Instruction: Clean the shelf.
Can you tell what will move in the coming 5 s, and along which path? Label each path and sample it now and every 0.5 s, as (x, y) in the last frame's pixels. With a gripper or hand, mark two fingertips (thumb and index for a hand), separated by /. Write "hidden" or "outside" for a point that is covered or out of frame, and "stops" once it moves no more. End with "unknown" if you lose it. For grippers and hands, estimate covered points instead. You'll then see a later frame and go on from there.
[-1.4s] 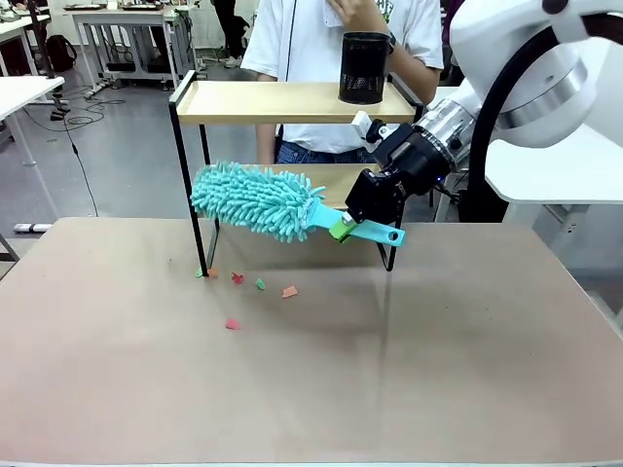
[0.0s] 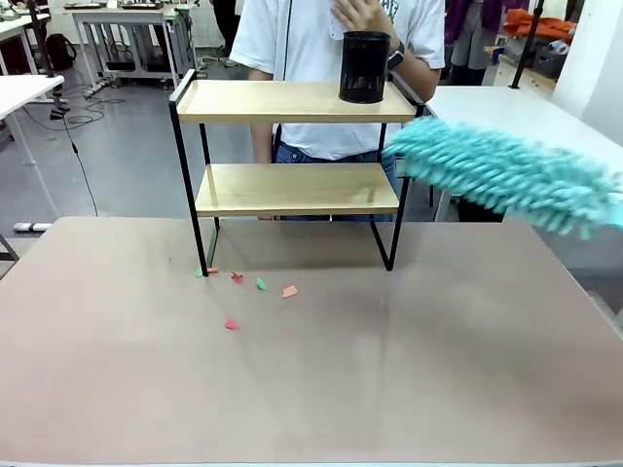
turquoise microfiber duster: (533, 181) (556, 190) (578, 198) (596, 205) (596, 205) (569, 218) (506, 315) (450, 371) (405, 363) (361, 356) (356, 353)
white tape dispenser: (345, 19) hidden hidden hidden (338, 163) stops
hand on the right: (354, 8)/(337, 0) (344, 38)/(336, 38) (333, 68)/(336, 76) (322, 128)/(333, 139) (326, 150)/(352, 173) (325, 130)/(363, 151) (362, 186)/(379, 202) (383, 219)/(388, 234) stops
robot's left gripper: outside outside outside outside outside outside (15, 228)/(48, 258) (38, 234)/(70, 265) (156, 280)/(172, 305) (190, 334)/(201, 351) (220, 358)/(225, 372)
robot's right gripper: outside outside outside outside outside outside outside outside (516, 383)/(520, 384) (492, 369)/(495, 369) (486, 366)/(490, 365)

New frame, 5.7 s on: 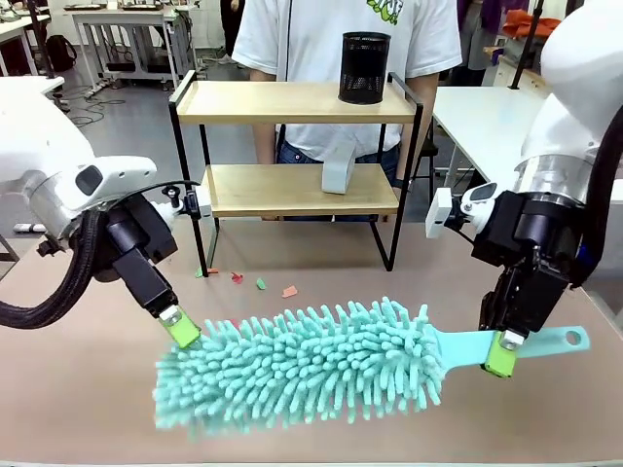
turquoise microfiber duster: (339, 364) (336, 373) (332, 372) (332, 371) (332, 371) (332, 370) (249, 269) (145, 142) (15, 46) (34, 118) (65, 148)
hand on the left: (279, 220)/(273, 233) (279, 220)/(273, 233) (279, 220)/(273, 233) (279, 220)/(273, 233) (279, 220)/(273, 233) (279, 220)/(273, 233) (279, 220)/(272, 233) (279, 220)/(271, 233) (275, 219)/(267, 232) (220, 188)/(214, 201) (139, 136)/(134, 147)
hand on the right: (386, 222)/(391, 236) (386, 222)/(391, 236) (386, 222)/(391, 236) (386, 222)/(391, 236) (386, 222)/(391, 236) (386, 222)/(391, 236) (385, 222)/(390, 236) (384, 222)/(388, 236) (381, 222)/(385, 236) (377, 221)/(381, 236) (375, 219)/(379, 234)
robot's left gripper: (193, 348)/(201, 349) (205, 348)/(212, 349) (197, 346)/(217, 360) (200, 384)/(221, 391) (237, 414)/(239, 413) (238, 404)/(244, 402) (228, 398)/(231, 397) (137, 308)/(145, 310) outside (22, 138)/(25, 147) (66, 159)/(69, 168)
robot's right gripper: (492, 374)/(496, 373) (498, 378)/(504, 378) (493, 376)/(498, 375) (492, 375)/(497, 374) (493, 373)/(499, 372) (493, 374)/(499, 373) (484, 364)/(520, 355) (535, 345)/(583, 333) (567, 329)/(617, 299) (557, 243)/(595, 188) (552, 266)/(588, 216)

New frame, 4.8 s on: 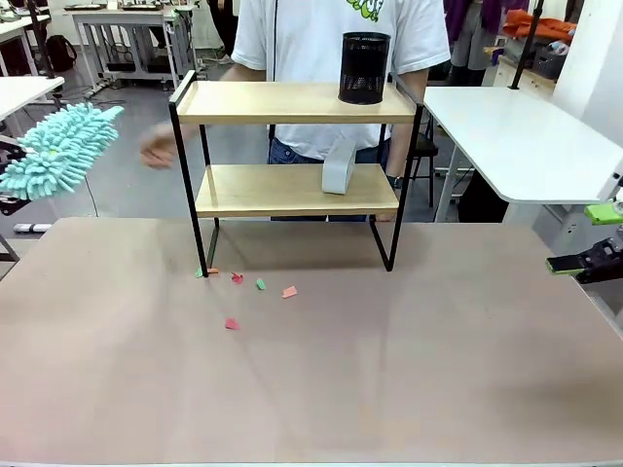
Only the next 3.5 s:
turquoise microfiber duster: (63, 149) (67, 146) (71, 143) (75, 134) (149, 51) (197, 36) (233, 43) (255, 47)
hand on the left: (145, 144)/(143, 160) (129, 125)/(121, 129) (113, 106)/(98, 98) (121, 100)/(104, 96) (177, 77)/(164, 81) (213, 78)/(207, 84) (240, 85)/(242, 94) (257, 90)/(263, 99)
hand on the right: (376, 220)/(380, 234) (374, 218)/(378, 232) (373, 216)/(377, 230) (372, 216)/(376, 230) (371, 216)/(375, 230) (368, 216)/(372, 230) (364, 217)/(368, 231) (362, 217)/(366, 232)
robot's left gripper: (59, 157)/(62, 166) (67, 157)/(69, 166) (61, 143)/(71, 175) (57, 137)/(69, 174) (26, 121)/(56, 177) (88, 186)/(107, 240) stops
robot's right gripper: (552, 264)/(588, 213) (552, 266)/(588, 216) (552, 266)/(588, 216) (552, 266)/(588, 216) (552, 266)/(588, 216) (480, 242)/(503, 190) (464, 248)/(482, 197) (466, 247)/(485, 195)

